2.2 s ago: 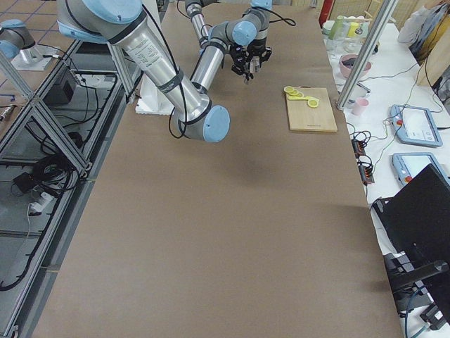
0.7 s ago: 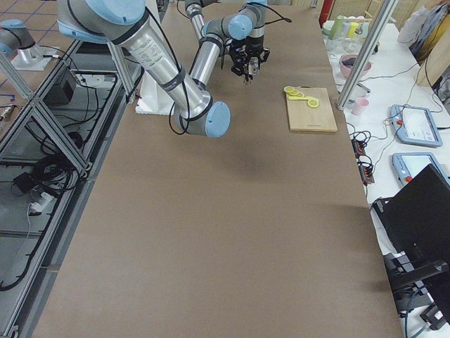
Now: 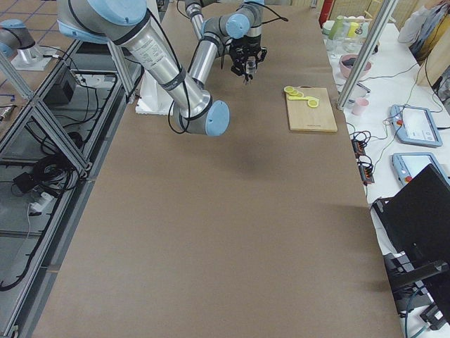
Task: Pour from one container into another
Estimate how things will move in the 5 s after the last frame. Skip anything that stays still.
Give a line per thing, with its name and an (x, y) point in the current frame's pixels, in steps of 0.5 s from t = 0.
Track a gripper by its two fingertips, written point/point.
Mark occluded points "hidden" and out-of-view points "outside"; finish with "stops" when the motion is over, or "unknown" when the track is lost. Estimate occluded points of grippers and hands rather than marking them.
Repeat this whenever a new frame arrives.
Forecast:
clear glass cup: (251, 66) (250, 66) (249, 67) (248, 67) (248, 67) (247, 68) (246, 69) (244, 69) (242, 68) stops
robot's right gripper: (246, 70)/(255, 69) (245, 70)/(255, 69) (244, 71)/(253, 70) (243, 71)/(253, 70) (243, 71)/(252, 70) (242, 72)/(251, 71) (241, 73)/(251, 72) (240, 73)/(250, 72) (237, 72)/(246, 71) stops

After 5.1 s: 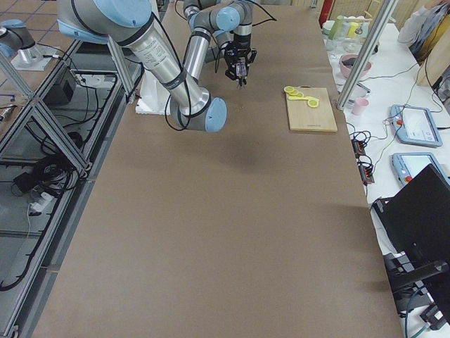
clear glass cup: (240, 69) (240, 69) (240, 69) (244, 71) (248, 73) (253, 75) (261, 84) (269, 92) (279, 104) (285, 111) hidden
steel jigger: (241, 80) (241, 80) (241, 80) (241, 80) (242, 80) (242, 80) (251, 72) (261, 64) (267, 55) (269, 50) (269, 48)
robot's left gripper: (246, 84)/(242, 85) (246, 84)/(242, 86) (246, 84)/(242, 86) (246, 85)/(242, 86) (246, 85)/(243, 87) (247, 85)/(243, 86) (256, 79)/(253, 80) (270, 70)/(267, 72) (274, 62)/(271, 64) (272, 51)/(270, 53) (271, 51)/(269, 53)
robot's right gripper: (236, 73)/(245, 72) (236, 72)/(245, 71) (236, 72)/(245, 71) (235, 73)/(245, 73) (239, 76)/(249, 75) (248, 79)/(258, 78) (257, 84)/(268, 84) (263, 92)/(274, 92) (272, 102)/(284, 102) (279, 113)/(291, 114) (282, 125)/(295, 126)

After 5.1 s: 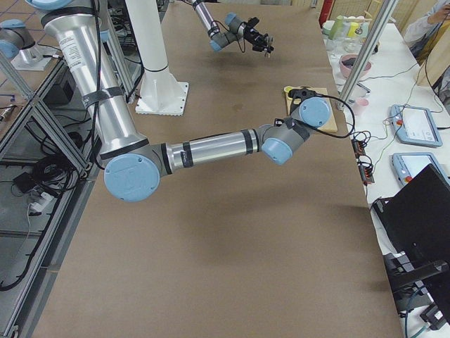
clear glass cup: hidden hidden hidden (305, 154) hidden hidden hidden hidden hidden hidden (287, 154)
steel jigger: (269, 47) (275, 43) (282, 39) (286, 36) (281, 36) (276, 35) (271, 36) (271, 38) (272, 36) (273, 32) (272, 30)
robot's left gripper: (273, 50)/(271, 52) (284, 45)/(282, 47) (288, 43)/(286, 45) (292, 38)/(290, 41) (286, 42)/(285, 44) (278, 41)/(277, 43) (276, 37)/(275, 39) (276, 39)/(275, 41) (276, 42)/(275, 44) (277, 36)/(276, 38) (277, 30)/(277, 32)
robot's right gripper: (283, 128)/(295, 129) (286, 139)/(299, 141) (292, 144)/(304, 146) (299, 150)/(312, 152) (301, 147)/(314, 150) (301, 141)/(313, 144) (298, 144)/(310, 148) (285, 156)/(297, 161) (284, 159)/(295, 164) (291, 153)/(301, 158) (283, 149)/(292, 154)

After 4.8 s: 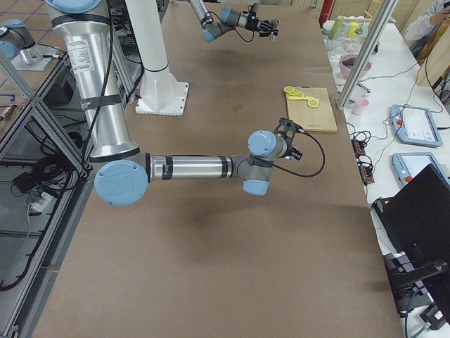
clear glass cup: (290, 153) (280, 156) (270, 160) (262, 163) (260, 167) (258, 170) (257, 172) (257, 172) (257, 172) (257, 172) hidden
steel jigger: (274, 30) (269, 30) (265, 29) (261, 30) (260, 34) (259, 38) (259, 42) (258, 45) (257, 48) stops
robot's left gripper: (278, 32)/(278, 34) (272, 27)/(272, 29) (267, 27)/(268, 29) (265, 31)/(265, 32) (263, 36)/(264, 37) (263, 39)/(264, 40) (262, 43)/(263, 45) (262, 46)/(263, 48) (261, 48)/(262, 50) stops
robot's right gripper: (288, 148)/(297, 153) (272, 154)/(280, 160) (265, 156)/(274, 161) (260, 160)/(268, 165) (257, 164)/(264, 170) (257, 166)/(264, 172) (257, 166)/(265, 172) (258, 166)/(265, 172) (257, 165)/(266, 173) (254, 163)/(268, 174) (257, 159)/(271, 170)

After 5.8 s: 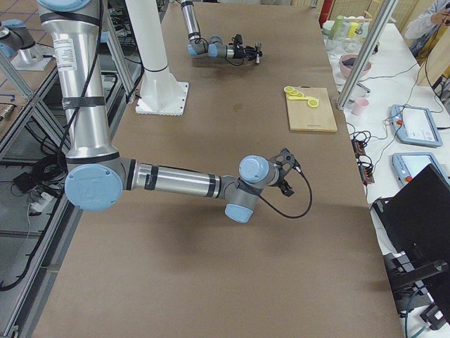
robot's left gripper: (262, 53)/(262, 55) (262, 53)/(263, 55) (262, 53)/(263, 56) (261, 52)/(262, 58) (258, 50)/(261, 59) (255, 53)/(257, 61) (249, 53)/(250, 61) (244, 47)/(244, 55) (239, 36)/(239, 44) (239, 26)/(238, 34) (247, 22)/(246, 31)
robot's right gripper: (277, 172)/(290, 189) (284, 194)/(289, 217) (279, 210)/(282, 234) (279, 214)/(280, 237) (277, 216)/(278, 239) (273, 220)/(273, 244) stops

